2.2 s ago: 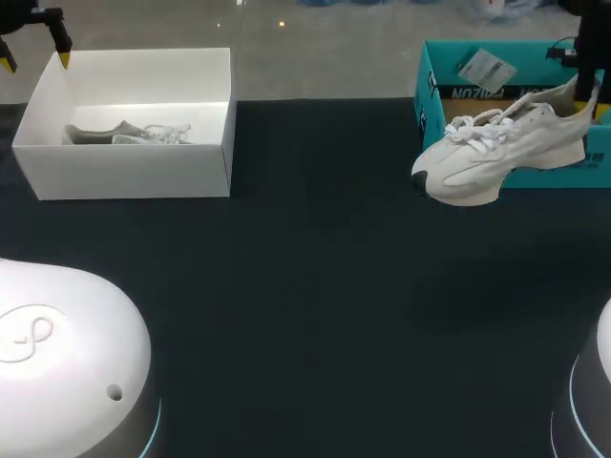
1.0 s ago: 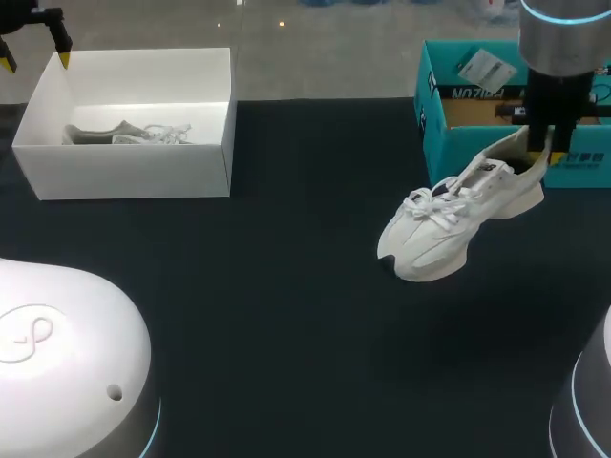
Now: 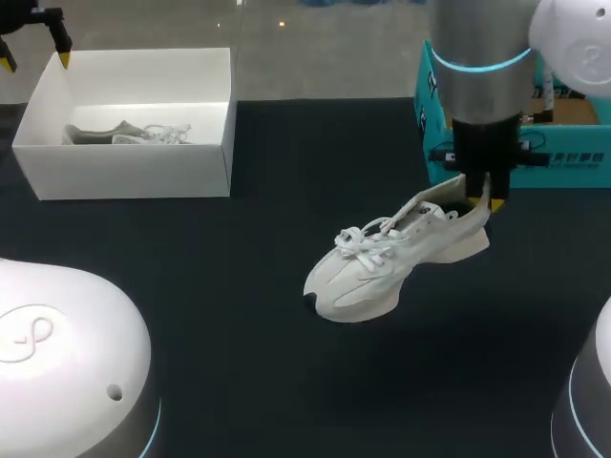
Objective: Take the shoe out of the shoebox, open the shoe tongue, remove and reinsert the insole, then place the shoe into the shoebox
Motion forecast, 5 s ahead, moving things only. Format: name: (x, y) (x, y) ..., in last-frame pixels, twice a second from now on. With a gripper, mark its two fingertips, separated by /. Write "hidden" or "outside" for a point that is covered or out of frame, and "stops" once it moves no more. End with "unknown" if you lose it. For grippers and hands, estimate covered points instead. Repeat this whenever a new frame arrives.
white sneaker: (396, 252) (380, 265) (366, 282) (362, 298) (361, 313) (361, 322) stops
robot's right gripper: (486, 207)/(492, 207) (464, 217)/(470, 217) (449, 239)/(454, 240) (447, 269)/(452, 270) (437, 288)/(441, 289) (408, 278)/(447, 285) (387, 266)/(442, 264) (401, 285)/(447, 261) (411, 295)/(434, 257) (422, 296)/(435, 260) (423, 296)/(435, 260)

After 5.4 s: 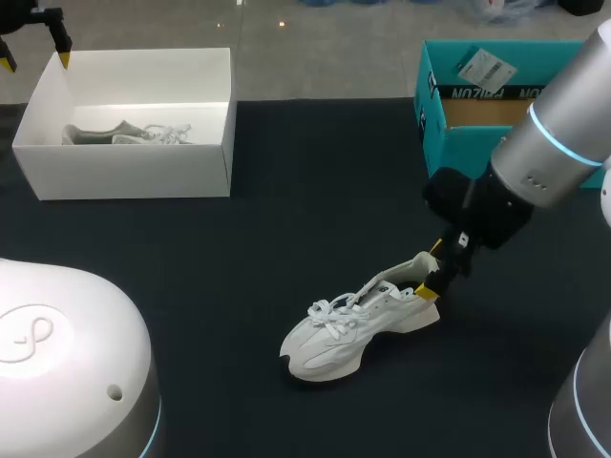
robot's right gripper: (423, 296)/(435, 260) (423, 296)/(435, 260) (422, 296)/(435, 260) (422, 284)/(432, 241) (432, 280)/(439, 238) (445, 275)/(443, 229) (459, 283)/(452, 235) (456, 279)/(450, 232) (473, 278)/(461, 233) (466, 281)/(448, 238) (450, 294)/(429, 257)

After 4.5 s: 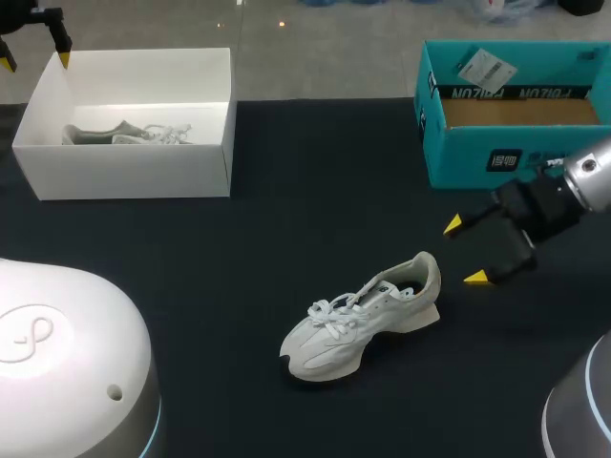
robot's right gripper: (466, 281)/(448, 238) (450, 294)/(429, 257) (435, 311)/(411, 275) (420, 312)/(397, 276) (413, 321)/(392, 282) (411, 315)/(398, 280) (415, 327)/(410, 290) (402, 333)/(405, 295) stops

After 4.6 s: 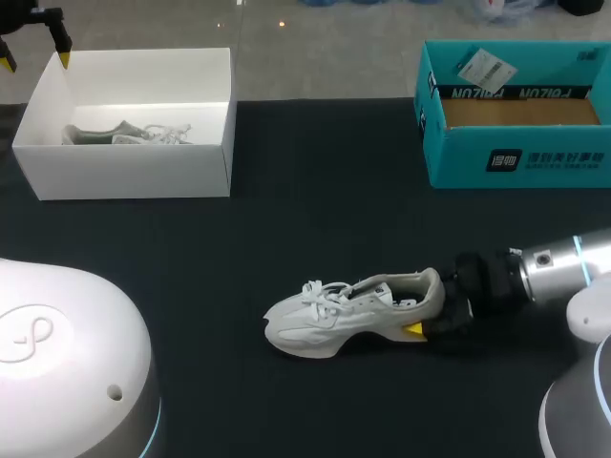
robot's left gripper: (64, 66)/(16, 70) (64, 66)/(16, 70) (64, 66)/(16, 70) (71, 58)/(23, 65) (83, 62)/(35, 80) (93, 58)/(47, 79) (104, 57)/(73, 86) (111, 66)/(106, 98) (104, 70)/(124, 96) (121, 87)/(163, 103) (173, 129)/(226, 130)

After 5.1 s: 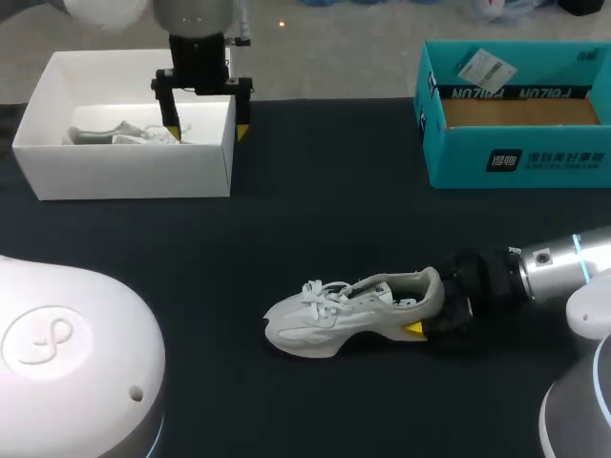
robot's left gripper: (181, 137)/(234, 135) (219, 171)/(272, 168) (245, 185)/(297, 186) (245, 185)/(297, 186) (254, 188)/(307, 192) (292, 222)/(345, 222) (314, 258)/(368, 262) (344, 262)/(395, 272) (358, 269)/(407, 282) (350, 279)/(396, 294) (337, 287)/(384, 299)

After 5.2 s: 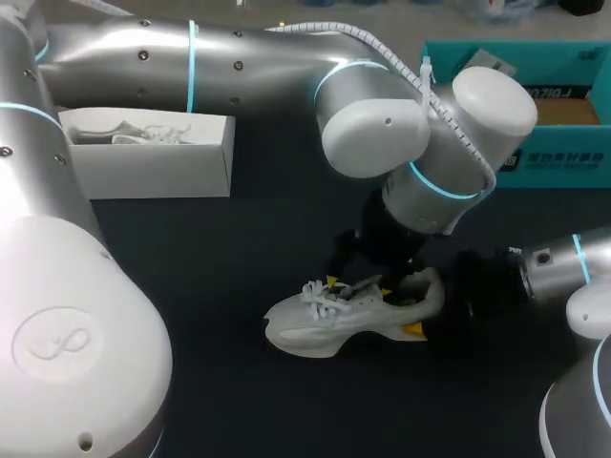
robot's left gripper: (332, 284)/(372, 294) (347, 283)/(358, 285) (337, 285)/(339, 286) (308, 289)/(311, 290) (292, 311)/(294, 311) (277, 325)/(293, 324) (268, 314)/(320, 314) (290, 287)/(345, 295) (305, 264)/(352, 292) (323, 250)/(349, 292) (356, 260)/(361, 275)

